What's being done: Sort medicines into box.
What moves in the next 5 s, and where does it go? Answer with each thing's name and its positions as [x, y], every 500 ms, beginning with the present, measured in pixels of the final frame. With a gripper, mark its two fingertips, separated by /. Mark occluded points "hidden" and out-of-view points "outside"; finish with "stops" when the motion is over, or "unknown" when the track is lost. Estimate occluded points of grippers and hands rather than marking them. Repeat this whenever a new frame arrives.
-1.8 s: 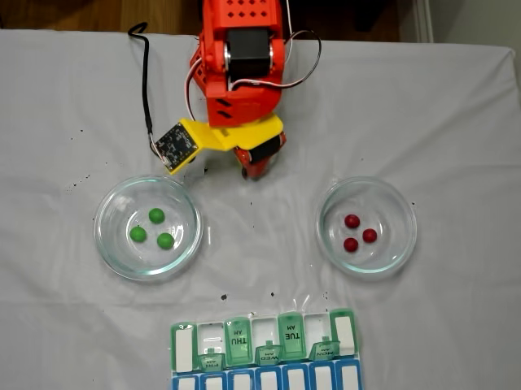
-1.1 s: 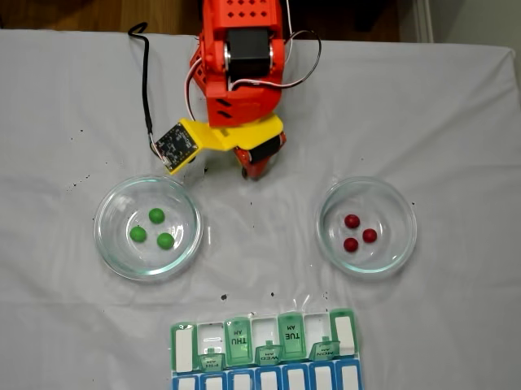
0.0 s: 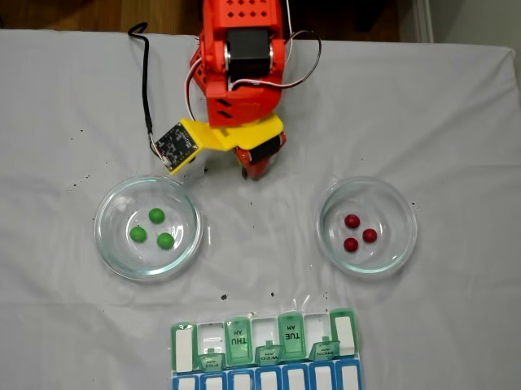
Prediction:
gripper: [240, 171]/[240, 171] [240, 171]/[240, 171] [243, 173]/[243, 173] [244, 157]/[248, 157] [236, 158]/[242, 155] [260, 182]/[260, 182] [322, 199]/[322, 199] [365, 207]/[365, 207] [372, 233]/[372, 233] [366, 232]/[366, 232] [359, 223]/[363, 225]

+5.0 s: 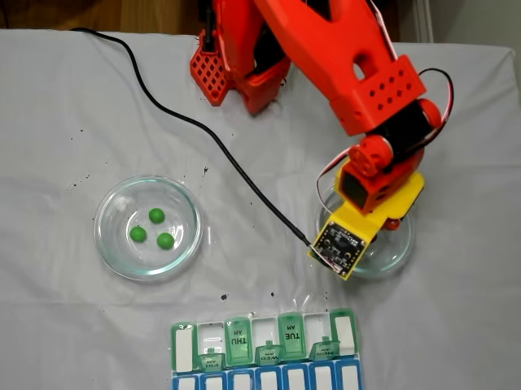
gripper: [359, 223]/[363, 225] [357, 220]/[368, 227] [363, 225]/[376, 233] [359, 225]/[372, 234] [361, 228]/[375, 237] [366, 225]/[383, 238] [367, 218]/[384, 231] [364, 213]/[377, 223] [363, 212]/[370, 217] [370, 232]/[377, 238] [356, 273]/[364, 281]

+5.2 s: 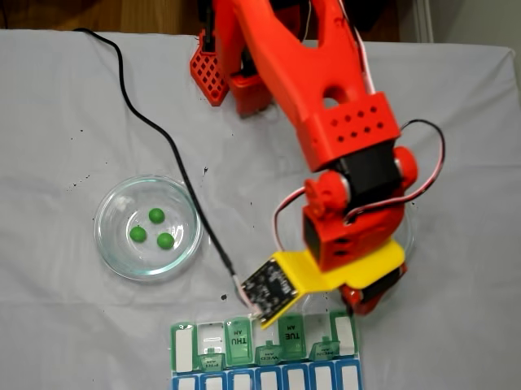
gripper: [343, 297]/[350, 305] [321, 314]/[327, 323] [315, 330]/[321, 338] [313, 329]/[329, 353] [350, 258]/[350, 258] [354, 216]/[366, 224] [339, 211]/[358, 221] [337, 214]/[355, 223] [337, 219]/[354, 228] [334, 219]/[351, 227] [336, 221]/[345, 226]

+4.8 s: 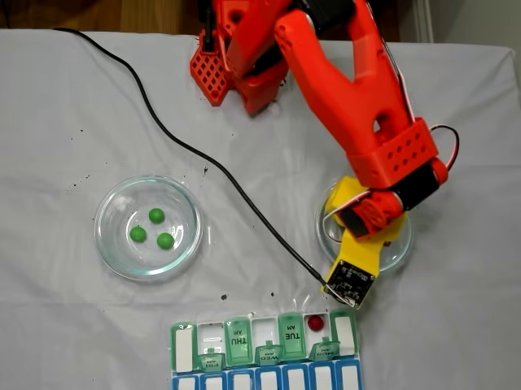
gripper: [335, 221]/[349, 228] [334, 217]/[342, 222] [349, 243]/[356, 251] [279, 301]/[283, 311] [256, 322]/[259, 333] [260, 330]/[263, 340] [263, 328]/[270, 344] [309, 295]/[309, 295] [347, 239]/[357, 243] [346, 234]/[367, 241] [345, 241]/[373, 249]

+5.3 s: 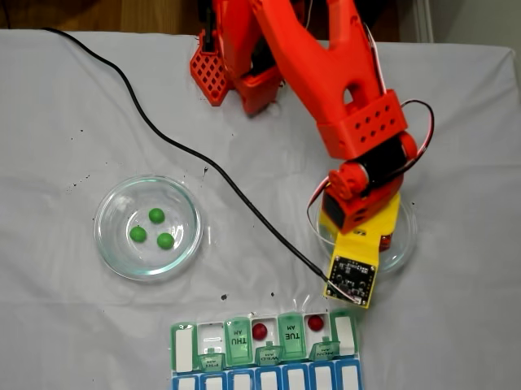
gripper: [345, 244]/[372, 251] [337, 246]/[360, 250] [334, 248]/[342, 249] [358, 232]/[366, 236] [295, 296]/[301, 303] [220, 304]/[223, 313] [200, 325]/[202, 334] [204, 339]/[206, 349] [205, 340]/[210, 360] [200, 310]/[200, 311] [162, 239]/[162, 239]

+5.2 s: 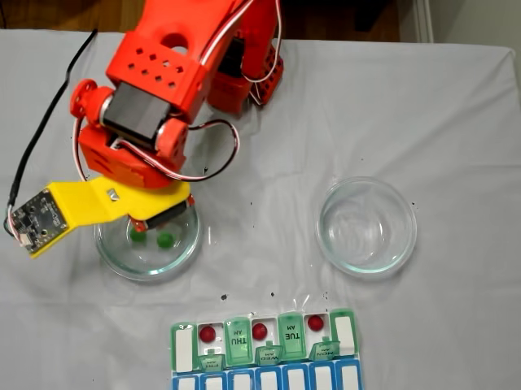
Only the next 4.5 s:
gripper: [152, 220]/[152, 220] [147, 209]/[156, 217] [142, 207]/[162, 223] [141, 210]/[165, 226] [141, 207]/[164, 221] [145, 204]/[168, 217] [143, 207]/[165, 219] [145, 205]/[166, 215] [147, 204]/[162, 213] [148, 203]/[156, 207]

